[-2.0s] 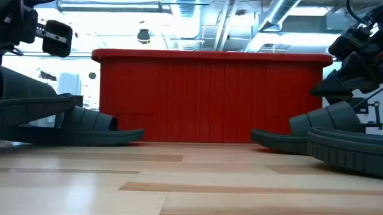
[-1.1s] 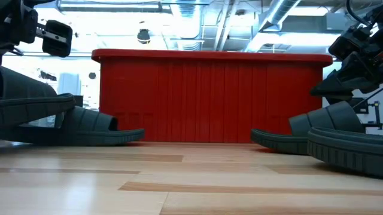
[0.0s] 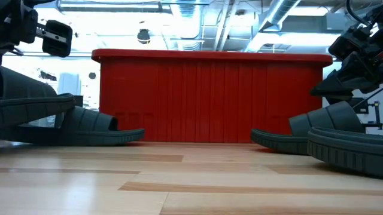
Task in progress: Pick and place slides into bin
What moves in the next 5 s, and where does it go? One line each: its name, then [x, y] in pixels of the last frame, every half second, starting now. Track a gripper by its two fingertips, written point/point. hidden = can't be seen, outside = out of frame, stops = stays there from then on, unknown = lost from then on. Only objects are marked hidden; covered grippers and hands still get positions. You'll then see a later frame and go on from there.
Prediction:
robot's left gripper: outside outside [39, 10]/[38, 9] [84, 34]/[83, 34] outside outside outside outside outside outside outside

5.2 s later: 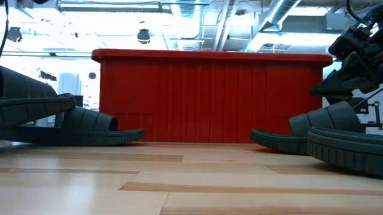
robot's left gripper: outside [15, 29]/[14, 29] [23, 48]/[13, 46] [10, 39]/outside [52, 74]/[37, 75] [66, 87]/[53, 88] [69, 91]/[56, 92] [66, 93]/[52, 92] [72, 93]/[58, 92] [69, 100]/[54, 98] [70, 101]/[56, 100]

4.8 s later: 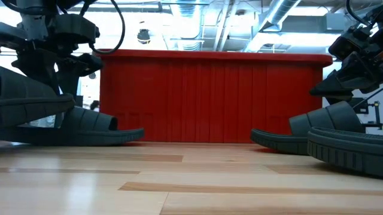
black slide sandal: [23, 102] [18, 107] [12, 110] [12, 98] [13, 57] hidden hidden hidden hidden hidden hidden
robot's left gripper: [71, 101]/[57, 100] [61, 113]/[56, 113] [47, 110]/[46, 110] [46, 96]/[46, 96] [48, 68]/[48, 68] outside outside outside outside [149, 36]/[149, 36] [152, 66]/[152, 66]

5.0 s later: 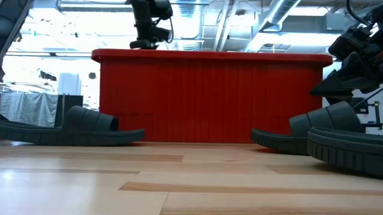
robot's left gripper: [152, 66]/[152, 66] [154, 72]/[154, 72] [159, 71]/[159, 71] [156, 81]/[156, 81] [158, 94]/[158, 94] [159, 94]/[158, 94] [160, 94]/[158, 94] [165, 77]/[164, 77] [178, 9]/[178, 5] outside outside

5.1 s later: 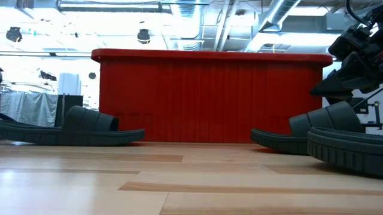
robot's right gripper: [316, 90]/[312, 93] [309, 91]/[306, 93] [307, 88]/[306, 93] [327, 70]/[327, 79] [349, 94]/[347, 102] [346, 123]/[344, 128] [341, 118]/[337, 122] [331, 128]/[328, 131] [325, 123]/[323, 127] [324, 99]/[321, 105] [316, 122]/[317, 128]

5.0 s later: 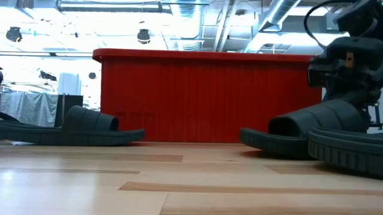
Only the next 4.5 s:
black slide sandal: [321, 134] [313, 134] [304, 134] [300, 134] [299, 134] [299, 134] [299, 134] [289, 135] [289, 128] [271, 84]
robot's right gripper: [316, 122]/[317, 128] [299, 132]/[300, 137] [302, 130]/[302, 136] [301, 109]/[299, 115] [305, 121]/[301, 126] [294, 114]/[287, 122] [292, 116]/[285, 123] [271, 136]/[267, 138] [278, 129]/[278, 129] [272, 90]/[272, 90]

